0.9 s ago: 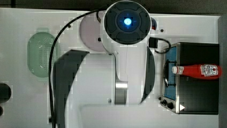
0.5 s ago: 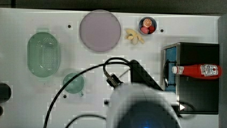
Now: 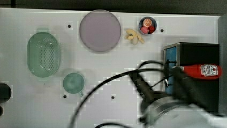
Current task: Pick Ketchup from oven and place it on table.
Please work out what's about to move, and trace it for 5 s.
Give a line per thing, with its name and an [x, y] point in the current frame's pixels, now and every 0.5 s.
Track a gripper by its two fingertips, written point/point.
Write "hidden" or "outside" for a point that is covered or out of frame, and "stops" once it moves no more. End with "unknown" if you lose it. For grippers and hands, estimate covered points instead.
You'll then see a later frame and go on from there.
red ketchup bottle: [198, 71] [198, 71] [198, 71] [198, 71] [198, 71] [199, 69] [202, 71] [208, 72] [215, 60] hidden hidden
gripper: [154, 105]/[137, 79] [187, 88]/[180, 65] [206, 86]/[203, 65] [213, 82]/[212, 62] [202, 80]/[202, 62] [199, 79]/[200, 64] [203, 77]/[204, 64] [207, 80]/[207, 66] [214, 67]/[211, 49] [167, 58]/[159, 41] [117, 55]/[107, 44]

